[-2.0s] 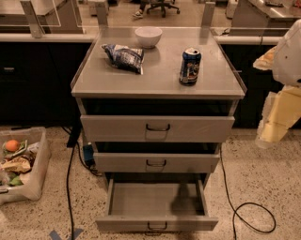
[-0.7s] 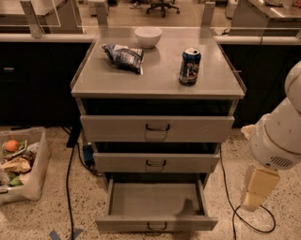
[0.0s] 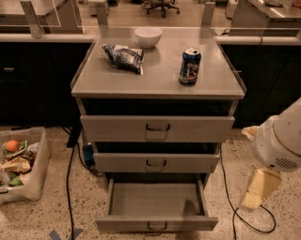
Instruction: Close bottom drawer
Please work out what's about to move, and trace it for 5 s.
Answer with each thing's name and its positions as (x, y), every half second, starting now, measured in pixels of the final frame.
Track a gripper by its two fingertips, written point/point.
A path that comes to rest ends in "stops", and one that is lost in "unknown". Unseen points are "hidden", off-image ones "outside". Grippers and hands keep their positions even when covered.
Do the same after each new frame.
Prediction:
white gripper with yellow fingers: (243, 131)/(243, 209) (225, 154)/(220, 223) (215, 168)/(208, 232) (208, 178)/(202, 238) (202, 195)/(198, 238) (198, 211)/(195, 238) (193, 220)/(192, 238) (189, 232)/(188, 238) (188, 238)/(187, 238) (183, 238)/(183, 238) (181, 238)/(181, 238)

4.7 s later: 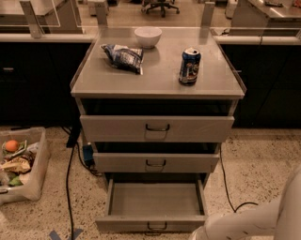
white gripper with yellow fingers: (181, 238)/(181, 238) (181, 238)/(181, 238) (174, 238)/(174, 238) (178, 238)/(178, 238) (176, 238)/(176, 238) (173, 237)/(173, 238) (169, 235)/(169, 238) (168, 231)/(168, 234) (168, 228)/(169, 231) (168, 229)/(169, 232) (166, 231)/(167, 234)

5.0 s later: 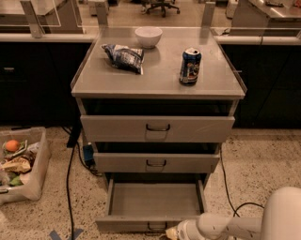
gray drawer with metal handle: (157, 205) (157, 205) (157, 204) (157, 203) (157, 203) (157, 203) (157, 203) (157, 203) (157, 201) (157, 199) (157, 194)
white gripper with yellow fingers: (166, 231)/(167, 234) (166, 224)/(167, 227) (167, 217)/(168, 220) (167, 213)/(168, 216) (167, 215)/(168, 218) (166, 217)/(167, 219) (166, 221)/(167, 224) (166, 225)/(166, 228) (165, 223)/(166, 226) (164, 218)/(164, 222) (165, 215)/(165, 218)

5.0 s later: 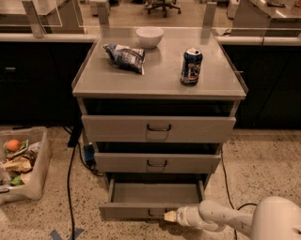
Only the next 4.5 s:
gray drawer with metal handle: (157, 194) (157, 192) (157, 191) (157, 189) (157, 183) (157, 181) stops
white gripper with yellow fingers: (165, 215)/(165, 218) (166, 211)/(166, 214) (166, 210)/(166, 213) (169, 205)/(169, 208) (169, 203)/(170, 206) (172, 193)/(173, 196) (170, 191)/(171, 194) (167, 193)/(167, 196) (168, 196)/(169, 199) (169, 193)/(170, 196)

